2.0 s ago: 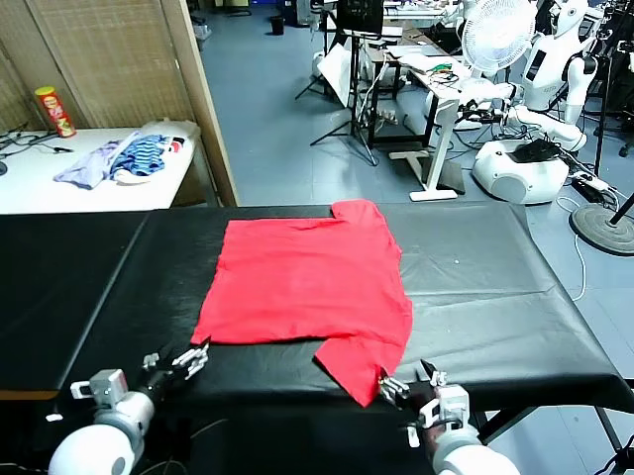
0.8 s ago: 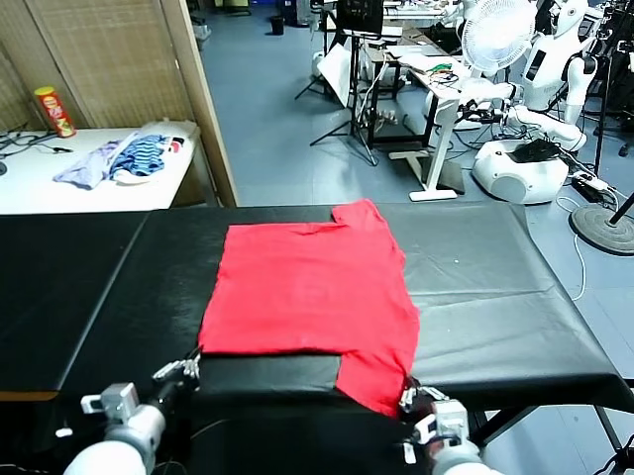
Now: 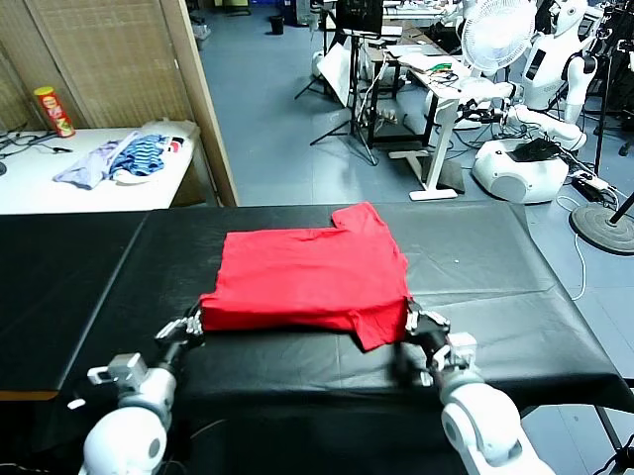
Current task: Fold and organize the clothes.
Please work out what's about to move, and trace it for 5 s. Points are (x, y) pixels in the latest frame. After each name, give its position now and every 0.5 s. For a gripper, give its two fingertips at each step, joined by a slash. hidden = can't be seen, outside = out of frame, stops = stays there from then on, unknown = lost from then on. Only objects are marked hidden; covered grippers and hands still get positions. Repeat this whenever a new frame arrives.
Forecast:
red T-shirt: (313, 277) (313, 274) (315, 274) (315, 277) (313, 294) (312, 310) stops
robot's left gripper: (202, 298)/(205, 298) (210, 293)/(217, 292) (194, 314)/(229, 310) (210, 322)/(216, 322) (194, 348)/(197, 348) (155, 379)/(194, 378) (177, 283)/(215, 283) (204, 259)/(236, 256) (219, 266)/(237, 264) (225, 261)/(228, 260) (222, 258)/(225, 258)
robot's right gripper: (404, 284)/(401, 284) (406, 277)/(393, 280) (427, 307)/(395, 314) (414, 318)/(411, 319) (421, 349)/(417, 350) (447, 357)/(407, 366) (441, 248)/(404, 253) (406, 228)/(375, 232) (391, 238)/(373, 239) (383, 229)/(381, 229) (395, 244)/(393, 244)

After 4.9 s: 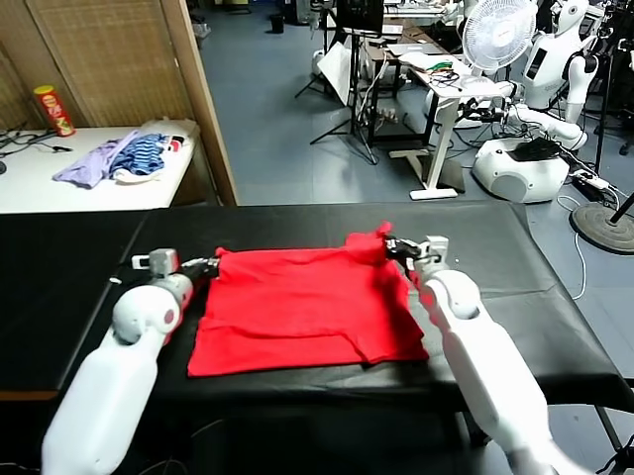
red T-shirt: (310, 305) (306, 315) (312, 332) (313, 332) (313, 332) (305, 328) (302, 318) (302, 318) (296, 318) (252, 317) (245, 315)
robot's left gripper: (222, 257)/(224, 257) (203, 277)/(206, 278) (199, 323)/(202, 323) (179, 315)/(217, 318) (199, 305)/(231, 299) (206, 303)/(209, 302) (196, 285)/(213, 283) (186, 310)/(220, 303) (204, 321)/(211, 320) (139, 305)/(143, 306) (219, 297)/(223, 297)
robot's right gripper: (391, 239)/(388, 239) (407, 264)/(405, 265) (409, 299)/(406, 300) (436, 279)/(404, 285) (414, 273)/(383, 277) (399, 274)/(396, 275) (408, 276)/(388, 278) (420, 281)/(384, 283) (414, 275)/(377, 277) (418, 277)/(380, 280) (427, 284)/(388, 285)

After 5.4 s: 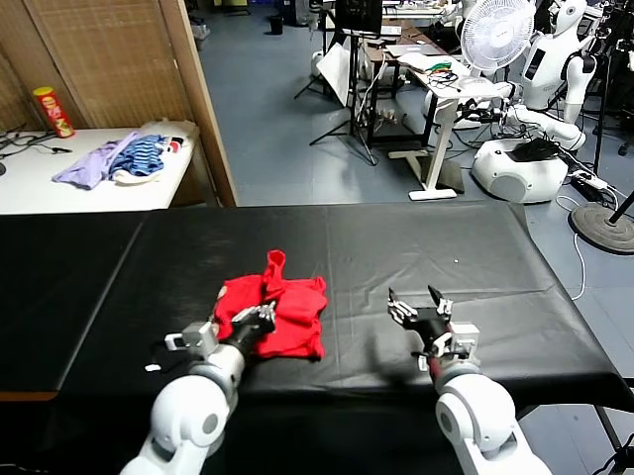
red T-shirt: (269, 314) (271, 317) (271, 319) (271, 318) (271, 318) (264, 317) (187, 305) (187, 304) (206, 307) (210, 309) (235, 303)
robot's left gripper: (277, 296)/(280, 295) (290, 301)/(305, 298) (240, 293)/(274, 287) (209, 301)/(244, 294) (212, 317)/(236, 301) (221, 312)/(223, 311) (160, 288)/(164, 289) (124, 263)/(128, 264) (258, 289)/(276, 293) (249, 267)/(289, 273) (225, 272)/(265, 277)
robot's right gripper: (427, 286)/(389, 286) (411, 283)/(374, 286) (345, 273)/(310, 285) (341, 278)/(309, 296) (354, 263)/(317, 272) (373, 265)/(335, 271) (404, 282)/(365, 288) (407, 283)/(368, 288) (384, 293)/(347, 300) (306, 303)/(273, 308) (273, 296)/(270, 297)

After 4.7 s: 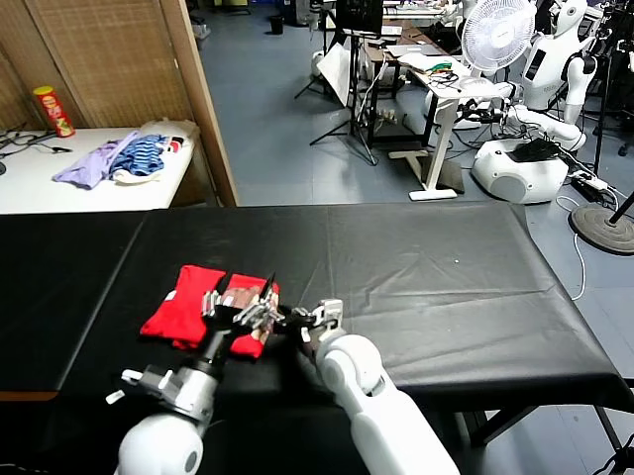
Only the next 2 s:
red T-shirt: (212, 310) (250, 299) (260, 299) stops
robot's left gripper: (238, 270)/(278, 276) (218, 278)/(258, 282) (196, 301)/(237, 303) (168, 350)/(211, 350) (156, 394)/(202, 391)
robot's right gripper: (282, 305)/(258, 308) (292, 285)/(289, 286) (357, 268)/(328, 290) (413, 328)/(372, 338) (444, 380)/(398, 385)

